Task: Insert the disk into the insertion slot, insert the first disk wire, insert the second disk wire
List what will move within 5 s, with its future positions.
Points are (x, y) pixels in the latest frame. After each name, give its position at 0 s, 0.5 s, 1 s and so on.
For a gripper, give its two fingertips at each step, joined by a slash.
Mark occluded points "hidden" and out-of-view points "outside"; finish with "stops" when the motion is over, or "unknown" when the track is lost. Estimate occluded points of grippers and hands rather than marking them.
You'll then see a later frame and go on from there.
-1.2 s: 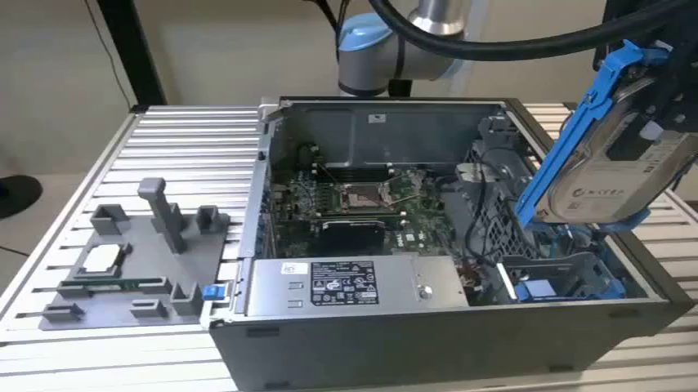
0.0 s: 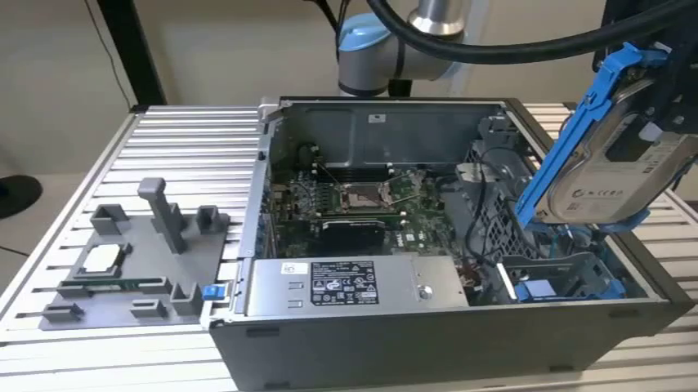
hard disk in blue caddy: (626, 149) (623, 156) (621, 162) (618, 168) (615, 174) (611, 180) (608, 185) (605, 190) (602, 194) (599, 199) (597, 203)
gripper: (606, 149)/(606, 149) (603, 154)/(603, 154) (601, 161)/(601, 161) (601, 167)/(601, 167) (597, 174)/(597, 174) (595, 179)/(595, 179) (595, 183)/(595, 183) (591, 190)/(591, 190) (589, 195)/(589, 195) stops

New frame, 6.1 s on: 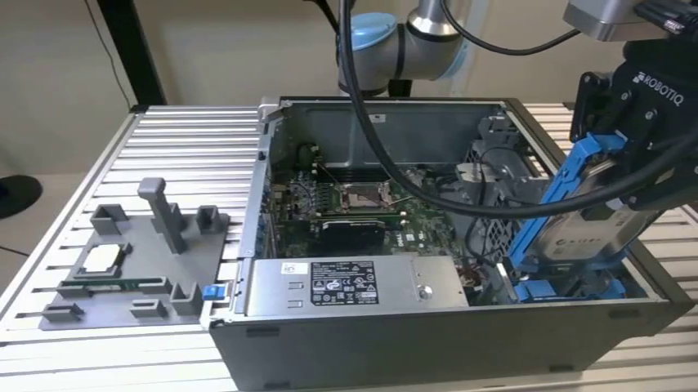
hard disk in blue caddy: (591, 211) (587, 217) (584, 222) (581, 226) (580, 229) (576, 234) (572, 240) (568, 246) (564, 252) (559, 258) (547, 277)
gripper: (582, 207)/(582, 207) (579, 213)/(579, 213) (574, 219)/(574, 219) (572, 222)/(572, 222) (573, 224)/(573, 224) (568, 229)/(568, 229) (563, 234)/(563, 234) (559, 240)/(559, 240) (555, 244)/(555, 244) (549, 228)/(567, 257) (541, 205)/(584, 273)

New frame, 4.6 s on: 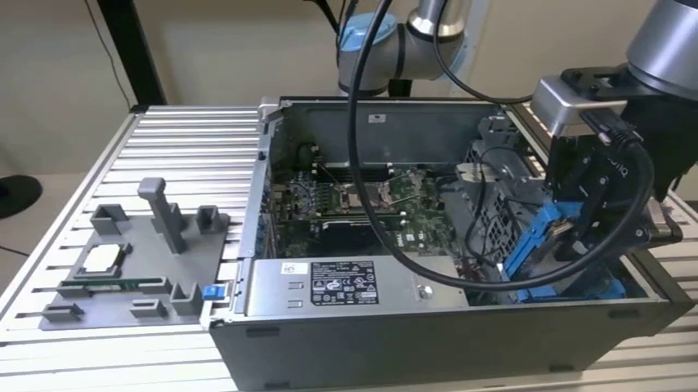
hard disk in blue caddy: (558, 259) (544, 281) (539, 290) stops
gripper: (541, 205)/(584, 273) (541, 204)/(584, 272) (548, 193)/(594, 262) (548, 190)/(594, 258) (547, 184)/(592, 250) (547, 180)/(590, 244) (550, 180)/(594, 242) (544, 178)/(585, 239) stops

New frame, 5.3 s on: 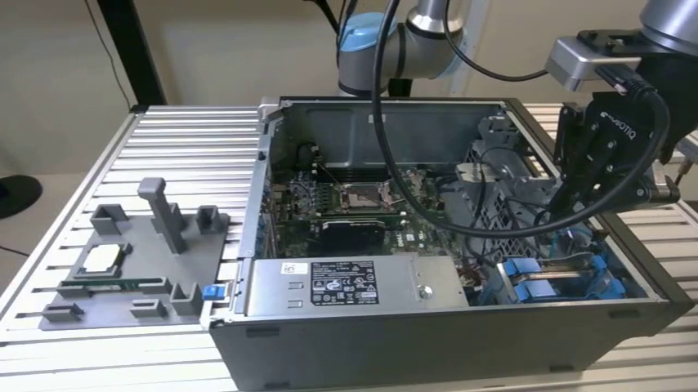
gripper: (545, 178)/(587, 239) (546, 178)/(587, 239) (558, 215)/(558, 215) (559, 215)/(559, 215) (560, 216)/(560, 216) (562, 218)/(562, 218) (563, 221)/(563, 221) (563, 221)/(563, 221) (563, 221)/(563, 221) (562, 223)/(562, 223) (564, 230)/(564, 230)

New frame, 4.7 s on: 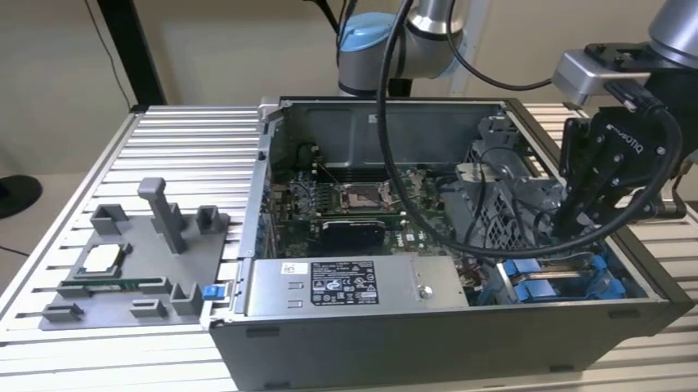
gripper: (562, 225)/(562, 225) (566, 233)/(566, 233) (576, 239)/(576, 239) (577, 246)/(577, 246) stops

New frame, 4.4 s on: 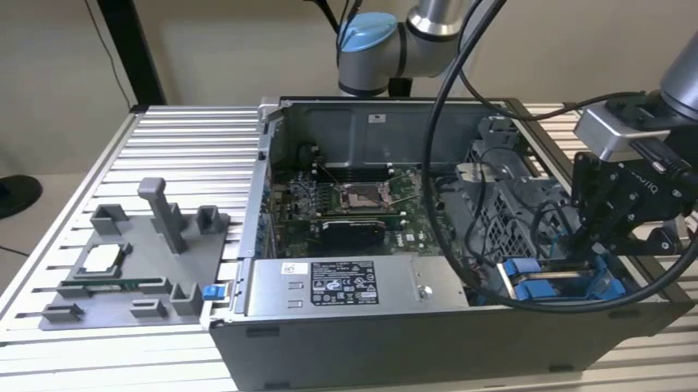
gripper: (576, 251)/(576, 251) (575, 251)/(575, 251) (574, 251)/(574, 251) (574, 251)/(574, 251) (574, 252)/(574, 252) (572, 254)/(572, 254) (569, 257)/(569, 257) (564, 242)/(579, 269) (559, 221)/(594, 284) (563, 214)/(600, 278) (571, 202)/(611, 267)

